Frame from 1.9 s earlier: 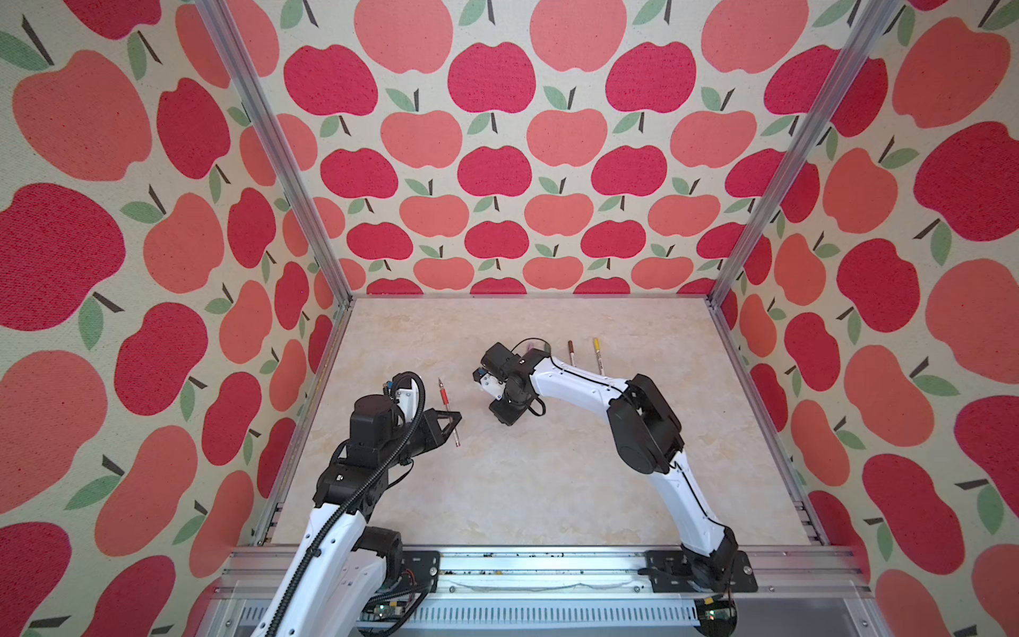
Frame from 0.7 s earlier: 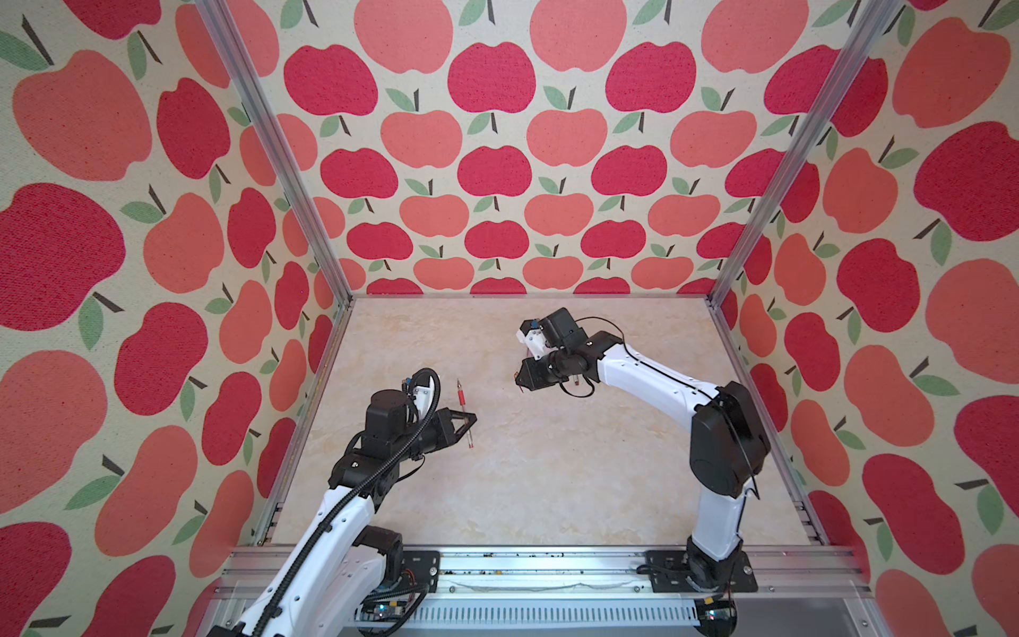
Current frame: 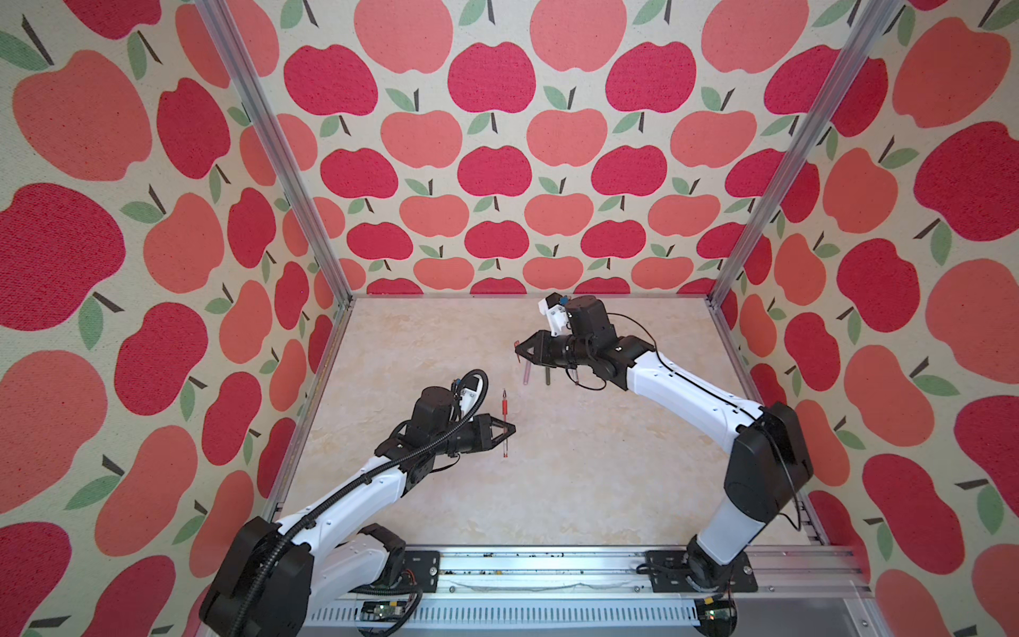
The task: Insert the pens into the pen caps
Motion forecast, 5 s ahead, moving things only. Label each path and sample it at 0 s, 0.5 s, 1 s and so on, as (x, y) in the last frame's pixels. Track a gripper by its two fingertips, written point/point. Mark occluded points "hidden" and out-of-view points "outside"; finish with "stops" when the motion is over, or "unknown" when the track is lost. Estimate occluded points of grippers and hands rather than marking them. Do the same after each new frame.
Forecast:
red pen: (505, 424) (513, 409) (514, 404) (512, 401) (510, 398) (462, 408) (440, 428) stops
red pen cap: (517, 349) (509, 358) (509, 361) (505, 379) hidden (462, 408) (462, 408) (462, 408) hidden hidden hidden
left gripper: (514, 430)/(513, 425) (522, 416)/(521, 411) (524, 411)/(522, 406) (521, 408)/(520, 402) (518, 406)/(516, 400) (473, 414)/(470, 408) (452, 433)/(449, 428) stops
right gripper: (517, 352)/(516, 347) (508, 360)/(508, 355) (506, 363)/(506, 358) (506, 364)/(506, 360) (505, 365)/(505, 360) (494, 357)/(494, 352) (475, 391)/(472, 384) (465, 409)/(458, 399) (460, 416)/(452, 403) (462, 418)/(454, 405) (469, 418)/(461, 407)

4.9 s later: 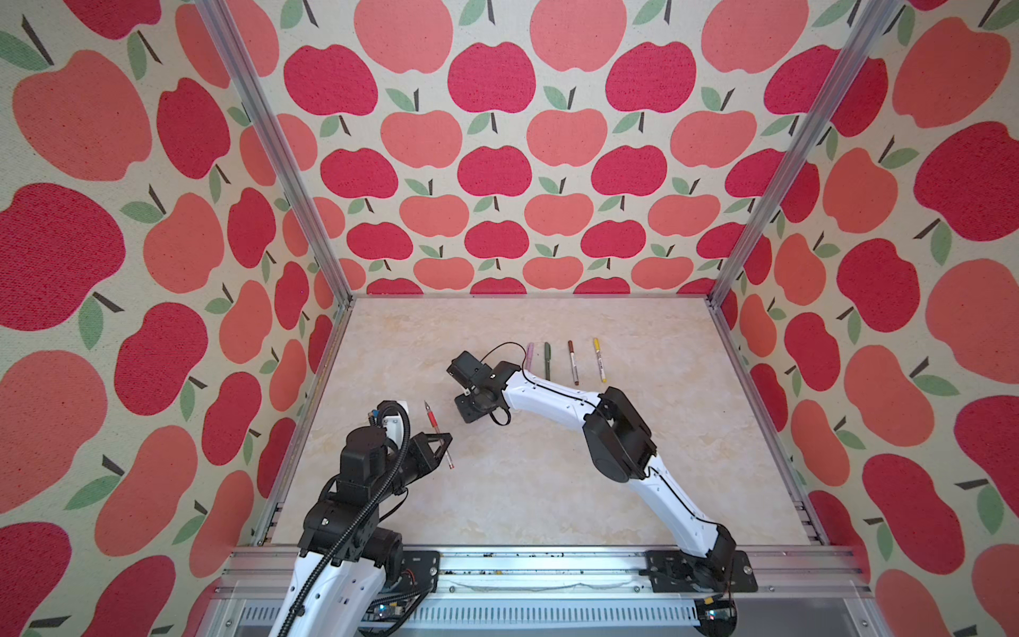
red pen: (438, 435) (452, 433) (471, 432) (503, 431) (506, 420) (506, 418) (505, 414) (503, 413) (500, 411) stops
red pen cap: hidden hidden hidden (509, 361) (504, 369) (503, 374) (502, 376) (500, 380) stops
left gripper: (451, 438)/(447, 433) (464, 438)/(461, 432) (482, 439)/(479, 433) (512, 439)/(510, 433) (516, 428)/(514, 422) (516, 426)/(514, 419) (514, 421)/(513, 415) (513, 418)/(511, 413) (509, 416)/(508, 411) stops
right gripper: (466, 420)/(459, 409) (484, 404)/(478, 393) (501, 385)/(496, 375) (510, 364)/(507, 354) (504, 368)/(503, 362) (503, 369)/(502, 363) (500, 369)/(499, 363) (497, 372)/(496, 366) stops

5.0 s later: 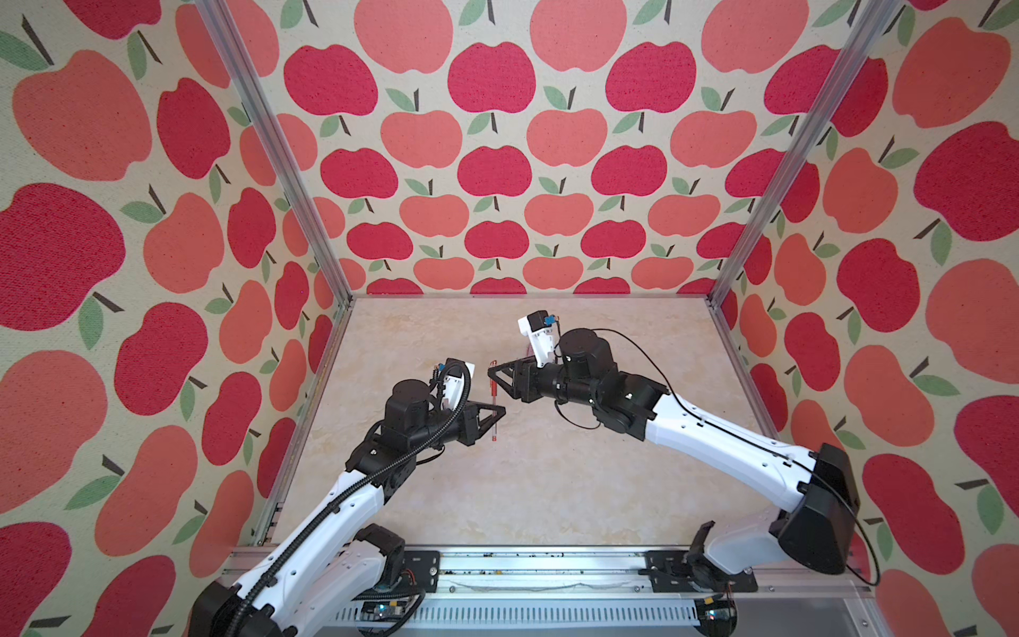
red pen: (494, 408) (502, 412) (506, 422) (506, 419) (505, 419) (505, 415) (505, 403) (505, 387) (506, 371) (508, 362) (506, 357)
red pen cap: (494, 379) (508, 376) (516, 389) (514, 393) (514, 393) (512, 389) (511, 377) (512, 359) (512, 340) (513, 329) (510, 323)
left gripper: (505, 414)/(503, 408) (513, 422)/(511, 416) (516, 432)/(516, 425) (514, 430)/(514, 423) (513, 428)/(513, 422) (513, 424)/(513, 418) (513, 412)/(513, 406) (514, 397)/(514, 390) (515, 381)/(515, 374) (517, 371)/(517, 365) (516, 365)/(516, 359)
right gripper: (490, 376)/(489, 368) (524, 371)/(524, 365) (519, 381)/(519, 374) (512, 387)/(512, 381) (511, 388)/(511, 382) (511, 384)/(511, 377) (508, 374)/(508, 368) (508, 358)/(508, 352) (508, 342)/(508, 336) stops

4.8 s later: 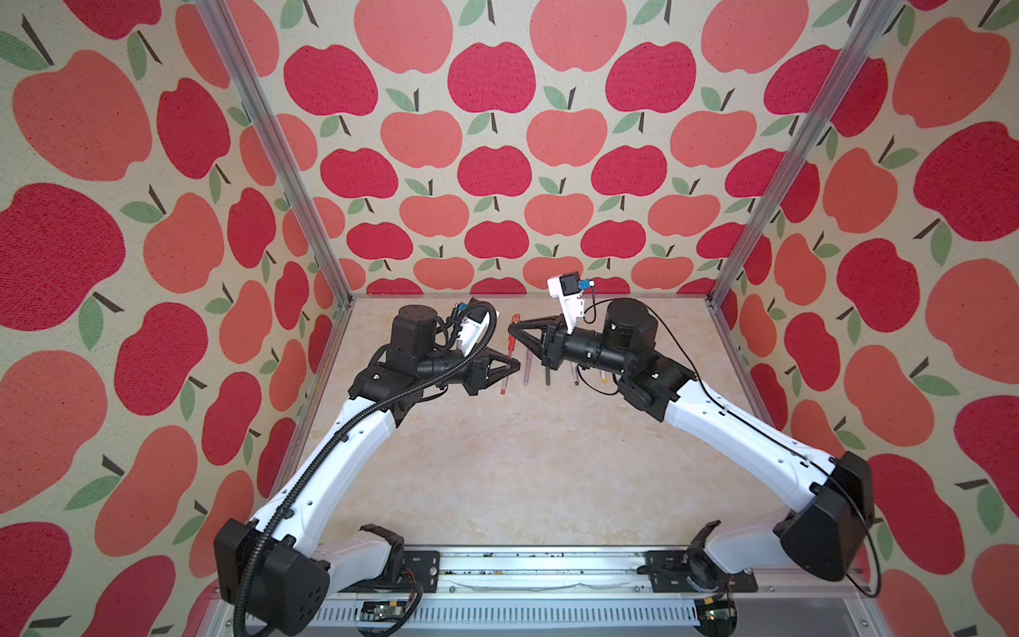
red pen: (509, 360) (502, 354) (494, 347) (490, 349) (494, 357) (502, 366) (504, 368) stops
red pen cap: (514, 325) (503, 319) (492, 314) (489, 315) (494, 331) (505, 344) hidden hidden hidden hidden hidden
left gripper: (519, 368)/(519, 361) (512, 361)/(512, 355) (505, 355)/(505, 349) (502, 355)/(500, 349) (500, 363)/(499, 357) (506, 371)/(502, 368) stops
right gripper: (509, 331)/(509, 325) (509, 356)/(509, 350) (508, 381)/(508, 374) (551, 365)/(553, 357) (576, 369)/(580, 362) (586, 373)/(591, 366) (589, 375)/(594, 369) (592, 377)/(597, 371) stops

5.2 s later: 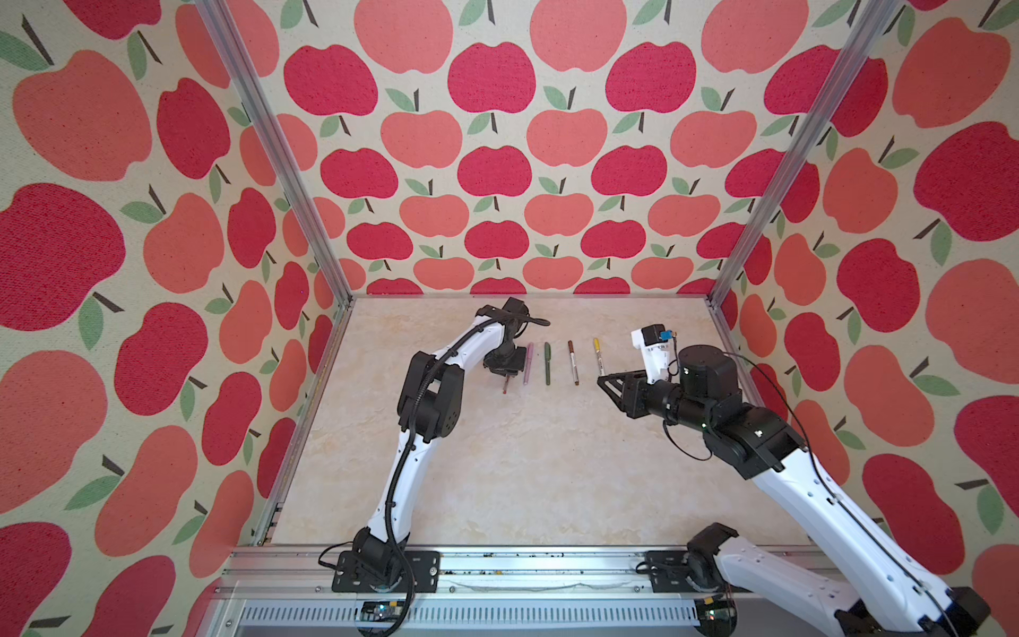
left gripper: (516, 374)/(503, 373) (524, 347)/(511, 346) (468, 330)/(468, 314) (491, 371)/(491, 355) (500, 387)/(498, 375) (508, 385)/(507, 375) (511, 381)/(511, 373) (512, 380)/(512, 372) stops
right gripper: (597, 382)/(602, 376) (600, 382)/(605, 374) (603, 373)/(608, 365) (556, 338)/(560, 330) (517, 330)/(522, 322) (512, 337)/(516, 331) (514, 343)/(517, 337) stops

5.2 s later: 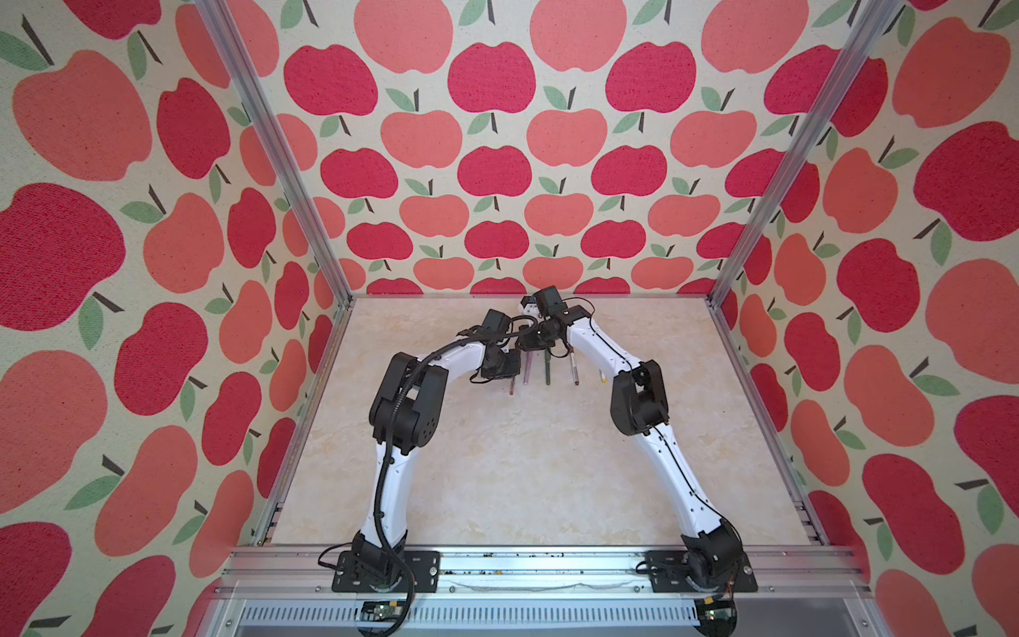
left gripper: (517, 374)/(516, 366) (519, 373)/(517, 365) (518, 372)/(517, 364) (517, 371)/(516, 363) (512, 367)/(510, 359) (511, 369)/(511, 360) (509, 367)/(510, 354) (487, 373)/(486, 358) (434, 394)/(429, 376) (408, 408)/(401, 387) (415, 405)/(408, 382)
right gripper: (517, 349)/(519, 342) (517, 350)/(519, 344) (517, 350)/(519, 344) (517, 350)/(519, 344) (515, 353)/(515, 344) (516, 351)/(516, 343) (528, 342)/(530, 334) (565, 357)/(568, 344) (634, 409)/(638, 383) (660, 421)/(664, 391) (651, 409)/(656, 381)

